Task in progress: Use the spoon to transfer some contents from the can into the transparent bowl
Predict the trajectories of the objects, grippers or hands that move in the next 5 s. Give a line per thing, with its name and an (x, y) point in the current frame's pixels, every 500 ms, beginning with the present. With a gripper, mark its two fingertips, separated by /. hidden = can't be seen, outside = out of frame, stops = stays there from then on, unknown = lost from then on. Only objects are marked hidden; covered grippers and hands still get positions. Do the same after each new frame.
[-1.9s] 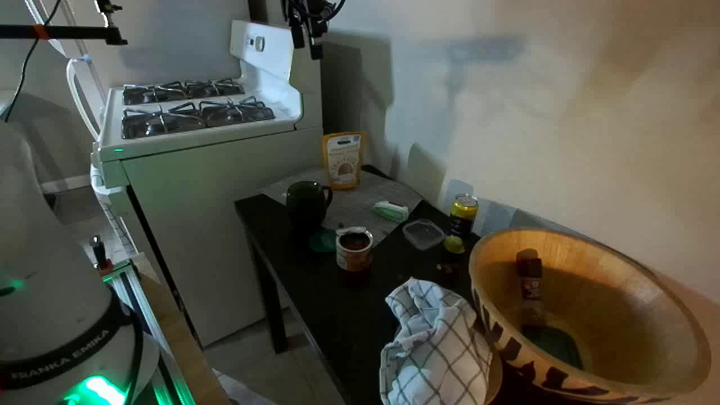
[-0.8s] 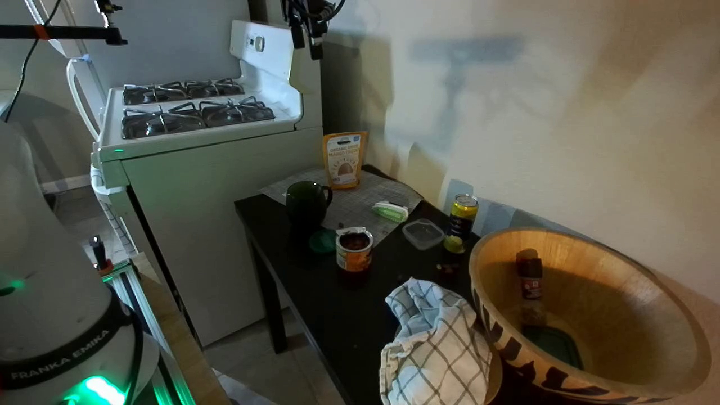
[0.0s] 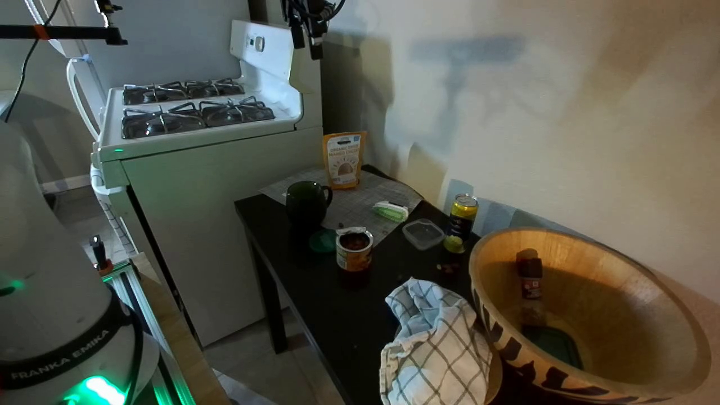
gripper: (319, 59)/(302, 49) (321, 61)/(304, 52) (332, 128)/(318, 109) (328, 152)/(314, 129) (325, 166)/(310, 143) (326, 188)/(309, 166) (323, 191)/(305, 168) (323, 192)/(307, 174) (327, 194)/(315, 180) stops

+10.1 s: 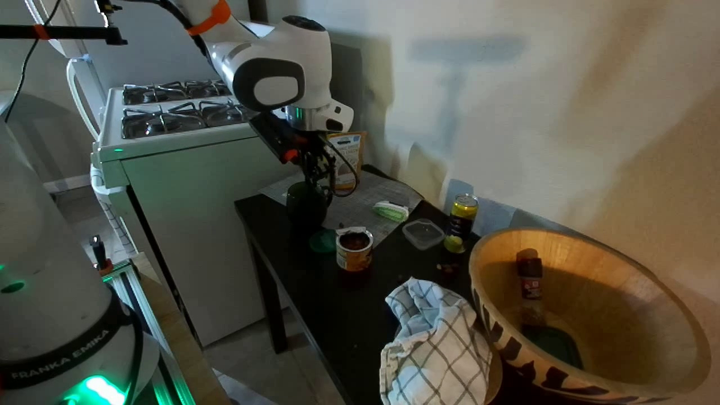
metal spoon: (307, 200) (302, 190) (305, 164) (325, 170) (336, 195) (346, 206) (360, 222) (366, 227) (371, 231) (373, 235) (368, 238)
gripper: (313, 187)/(311, 185) (305, 173)/(303, 171) (308, 145)/(306, 143) (330, 150)/(327, 148) (345, 181)/(343, 179) (354, 193)/(352, 190) (363, 207)/(362, 204) (373, 215)/(371, 213) (379, 214)/(377, 212) (377, 217)/(375, 215) (375, 222)/(373, 220)

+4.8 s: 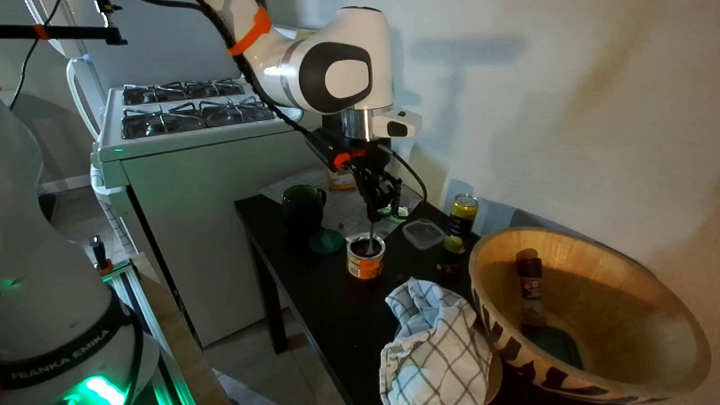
gripper: (376, 220)/(374, 219) (371, 227)/(370, 224) (370, 252)/(369, 249) (374, 250)/(373, 247) (369, 246)/(368, 243) (356, 250)/(355, 247) (358, 252)/(357, 248) (358, 261)/(357, 257) (356, 263)/(355, 259) (361, 262)/(360, 258) (363, 263)/(362, 259)

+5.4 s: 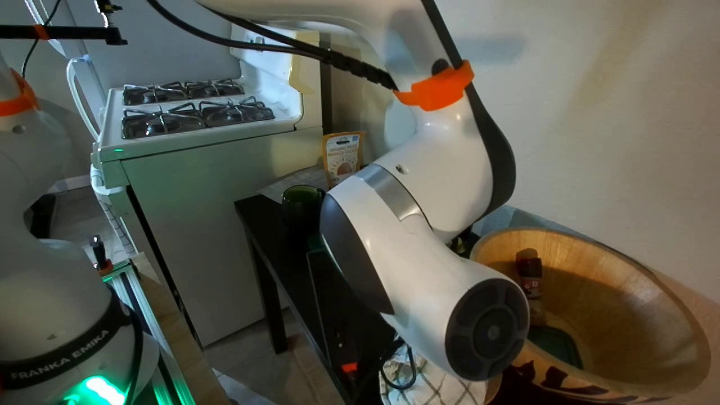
gripper: (362, 264)/(362, 260) (363, 263)/(362, 259) (375, 239)/(374, 235) (391, 211)/(390, 207) (391, 208)/(391, 203) (404, 199)/(405, 195) (418, 200)/(419, 196) (427, 209)/(429, 206) (431, 219)/(432, 216) (428, 227)/(430, 224) (426, 236)/(427, 233)

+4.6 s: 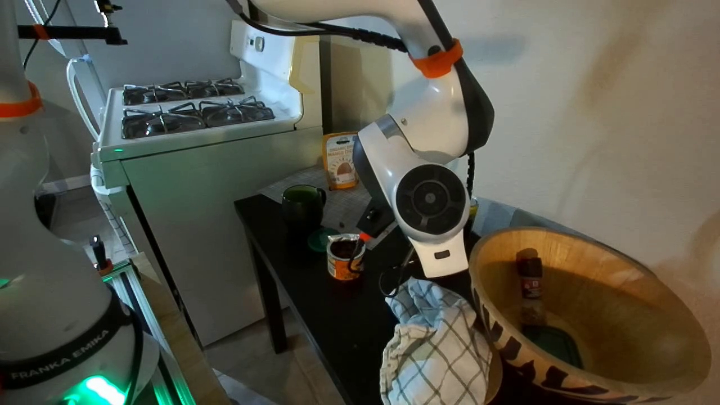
metal spoon: hidden hidden hidden hidden (427, 227) (424, 219) hidden hidden hidden (367, 242) (362, 239)
gripper: (428, 229)/(430, 226) (425, 237)/(426, 234) (426, 230)/(427, 227) (429, 223)/(430, 220) (433, 223)/(434, 220) (410, 216)/(410, 212) (359, 227)/(358, 222) (368, 239)/(367, 235) (372, 251)/(371, 246) (373, 246)/(372, 243) (369, 236)/(367, 233)

